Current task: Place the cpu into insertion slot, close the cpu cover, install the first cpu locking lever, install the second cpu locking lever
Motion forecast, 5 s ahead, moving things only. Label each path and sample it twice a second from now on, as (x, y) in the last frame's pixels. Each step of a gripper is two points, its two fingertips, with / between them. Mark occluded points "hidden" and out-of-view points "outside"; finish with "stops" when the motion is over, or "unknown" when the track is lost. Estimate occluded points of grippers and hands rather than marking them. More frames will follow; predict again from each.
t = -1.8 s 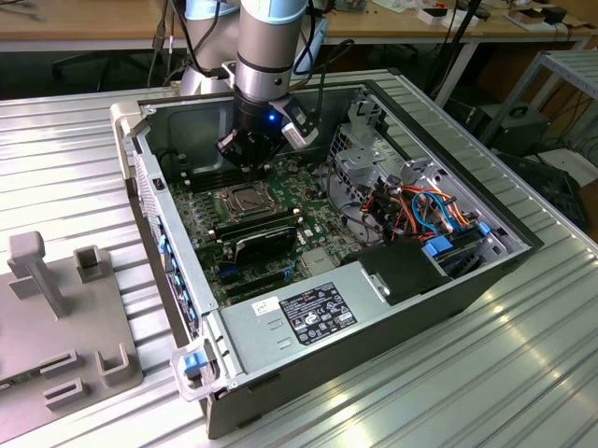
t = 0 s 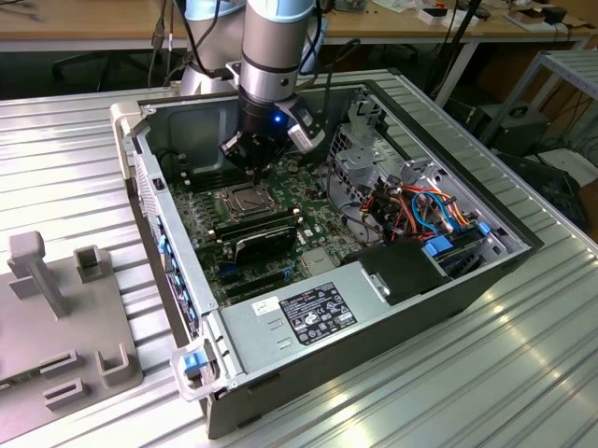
gripper: (254, 179)/(254, 179) (256, 182)/(256, 182) (258, 182)/(257, 182) (259, 182)/(259, 182) (260, 182)/(260, 182) (262, 184)/(261, 184) (263, 185)/(263, 185) (266, 185)/(265, 185) (269, 190)/(268, 190) (273, 197)/(272, 197) (276, 202)/(275, 202)

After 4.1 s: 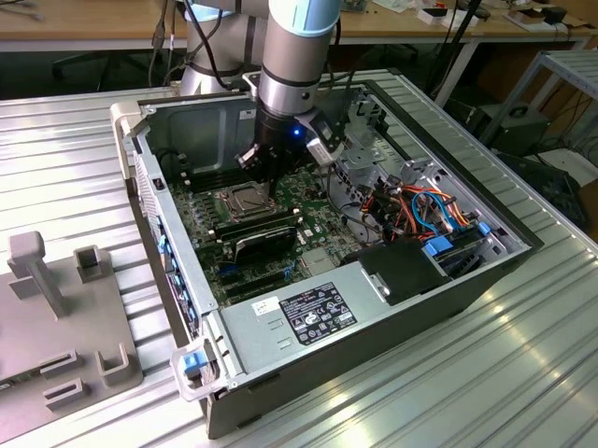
metal cpu locking lever: (272, 197) (271, 198) (269, 198) (268, 199) (266, 200) (264, 202) (261, 204) (259, 206) stops
gripper: (270, 192)/(269, 192) (274, 199)/(273, 199) (276, 202)/(276, 202) (277, 203)/(277, 203) (272, 204)/(272, 204) (267, 206)/(266, 206) (260, 209)/(260, 209) (255, 213)/(254, 213) stops

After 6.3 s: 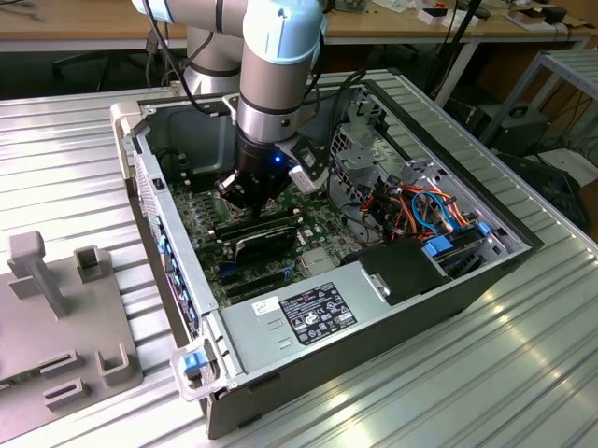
gripper: (254, 215)/(253, 215) (253, 215)/(253, 215) (251, 215)/(251, 216) (251, 214)/(251, 214) (250, 214)/(249, 214) (246, 214)/(246, 214) (242, 215)/(241, 216) (236, 217)/(236, 217) (231, 218)/(230, 218) stops

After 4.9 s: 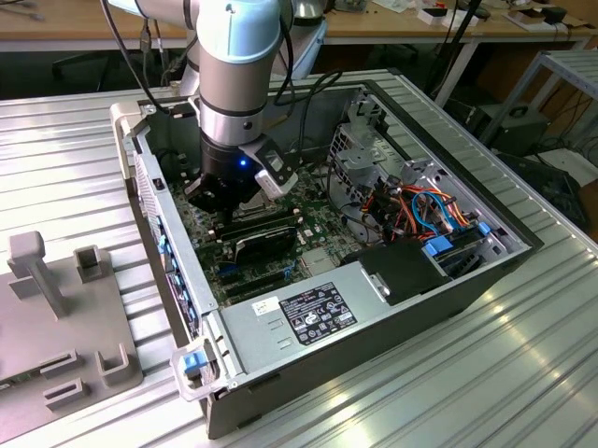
gripper: (226, 219)/(226, 219) (226, 218)/(226, 219) (226, 218)/(225, 218) (229, 217)/(229, 217) (229, 217)/(229, 218) (229, 217)/(228, 217) (228, 216)/(228, 217) (228, 216)/(227, 216) (228, 209)/(228, 210) (232, 204)/(231, 204) (239, 200)/(239, 200)

